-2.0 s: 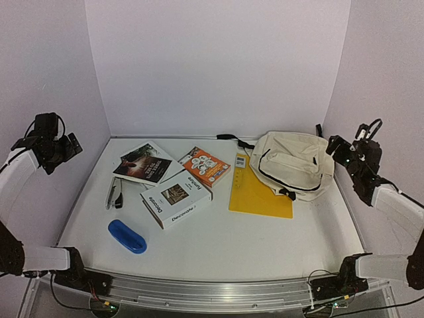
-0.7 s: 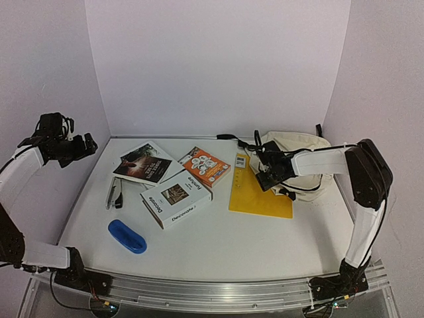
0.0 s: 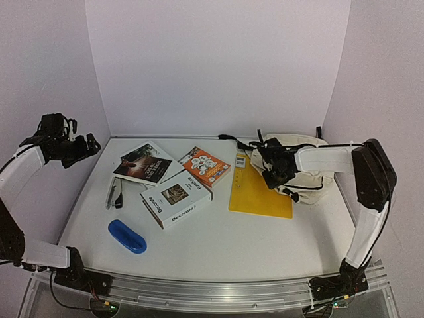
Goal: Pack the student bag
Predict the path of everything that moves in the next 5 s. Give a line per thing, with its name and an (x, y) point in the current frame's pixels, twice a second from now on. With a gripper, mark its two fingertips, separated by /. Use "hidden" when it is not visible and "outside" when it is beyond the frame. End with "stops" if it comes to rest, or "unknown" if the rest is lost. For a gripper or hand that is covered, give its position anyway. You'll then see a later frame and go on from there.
cream backpack: (293, 168) (246, 185) (242, 184) (242, 184) (237, 191) (232, 199) (224, 202) (218, 203) stops
yellow folder: (261, 187) (262, 191) (262, 191) (262, 191) (260, 203) (257, 215) (252, 220) (247, 224) stops
white Decorate book: (176, 198) (176, 198) (174, 198) (174, 198) (170, 197) (164, 197) (158, 193) (153, 189) stops
dark-covered book: (142, 167) (142, 167) (142, 167) (142, 167) (140, 166) (138, 165) (136, 162) (134, 159) stops
thin white magazine: (149, 164) (149, 164) (149, 164) (149, 164) (148, 164) (146, 163) (143, 160) (140, 158) stops
robot's left gripper: (79, 157)/(100, 147) (82, 159)/(102, 149) (85, 162)/(104, 152) (85, 162)/(104, 152) (88, 162)/(107, 151) (98, 161)/(117, 152) (127, 168)/(147, 159) (147, 202)/(165, 191) (155, 204)/(166, 197) (160, 202)/(166, 198) (160, 202)/(161, 201)
robot's right gripper: (276, 179)/(277, 179) (222, 174)/(226, 173) (213, 193)/(233, 182) (228, 217)/(242, 204) (243, 213)/(244, 213) (203, 216)/(204, 215) (186, 187)/(205, 186) (234, 196)/(247, 200) (234, 207)/(243, 210) (229, 213)/(237, 216) (230, 217)/(230, 217)

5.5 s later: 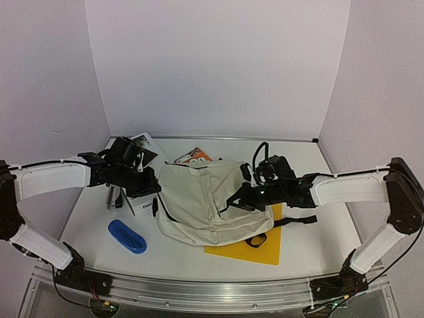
robot's left gripper: (158, 189)/(159, 189) (144, 172)/(164, 171) (198, 200)/(214, 206) (208, 207)/(220, 213) (213, 211)/(216, 213) (213, 212)/(214, 212) (212, 214)/(213, 214) (210, 219)/(211, 219) (206, 221)/(207, 221) stops
robot's right gripper: (228, 202)/(228, 202) (223, 189)/(224, 189) (221, 182)/(222, 182) (221, 182)/(221, 182) (221, 181)/(221, 181) (216, 177)/(217, 177) (214, 173)/(214, 173) (215, 155)/(215, 155) (207, 181)/(213, 184) (208, 188)/(212, 191) (205, 187)/(208, 190)

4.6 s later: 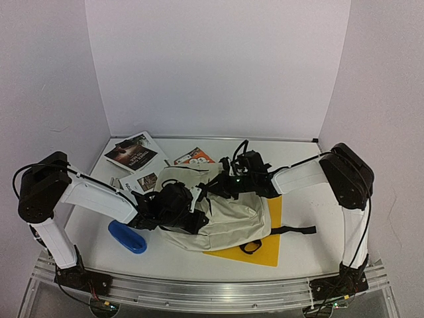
robot's left gripper: (206, 221)/(207, 221) (206, 221)/(207, 221) (194, 214)/(204, 217) (190, 188)/(205, 187) (195, 194)/(204, 193) (198, 192)/(202, 192) (198, 198)/(205, 197) (197, 199)/(205, 198) (199, 198)/(199, 198) (195, 198)/(195, 198) (195, 198)/(195, 198)
robot's right gripper: (206, 188)/(209, 190) (204, 186)/(209, 190) (212, 185)/(217, 188) (214, 185)/(219, 188) (213, 187)/(216, 190) (209, 192)/(212, 194) (208, 193)/(212, 195) (209, 193)/(212, 195) (208, 195)/(210, 196) (206, 194)/(209, 196) (203, 195)/(206, 197)

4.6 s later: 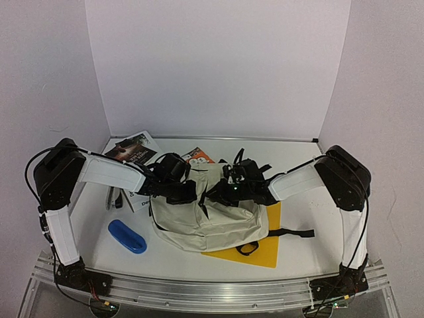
robot's right gripper: (207, 195)/(210, 197) (203, 195)/(205, 197) (207, 191)/(207, 191) (211, 180)/(211, 180) (212, 167)/(213, 167) (210, 161)/(223, 162) (222, 159)/(239, 161) (201, 197)/(221, 192) (204, 209)/(225, 201) (216, 202)/(231, 197) (221, 195)/(233, 194)

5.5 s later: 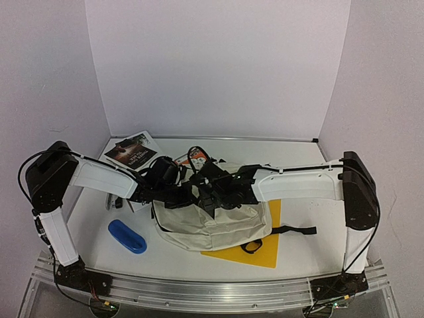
cream backpack: (212, 207) (212, 207) (216, 203) (228, 196) (227, 199) stops
robot's left gripper: (195, 200)/(195, 200) (195, 200)/(195, 200) (198, 198)/(198, 198) (212, 188)/(212, 188) (195, 180)/(211, 177) (130, 163)/(149, 154) (93, 196)/(114, 185) (103, 205)/(124, 197) (107, 206)/(122, 200) (110, 204)/(121, 199) (103, 199)/(114, 195)
robot's right gripper: (206, 196)/(225, 192) (213, 198)/(227, 193) (226, 184)/(227, 184) (239, 181)/(239, 181) (241, 179)/(242, 179) (240, 179)/(240, 179) (238, 179)/(238, 179) stops

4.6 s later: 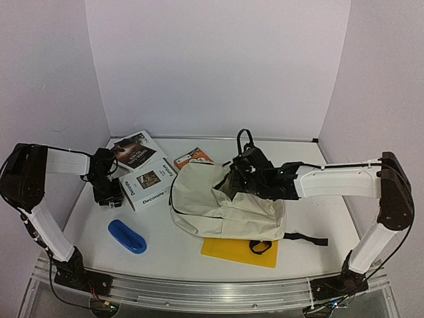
grey and black stapler: (114, 193) (112, 194) (110, 194) (116, 189) (141, 176) (167, 163) (192, 171) (211, 180) (222, 186) hidden hidden
robot's left gripper: (110, 203)/(121, 200) (102, 197)/(113, 193) (100, 187)/(110, 183) (101, 184)/(110, 179) (116, 168)/(123, 161) (149, 157)/(155, 150) (179, 169)/(185, 162) (198, 175)/(203, 169) (209, 183)/(216, 177) (200, 192)/(214, 187) (198, 192)/(210, 188)
robot's right gripper: (238, 178)/(238, 178) (236, 178)/(236, 178) (233, 177)/(234, 177) (231, 177)/(231, 177) (230, 178)/(231, 178) stops

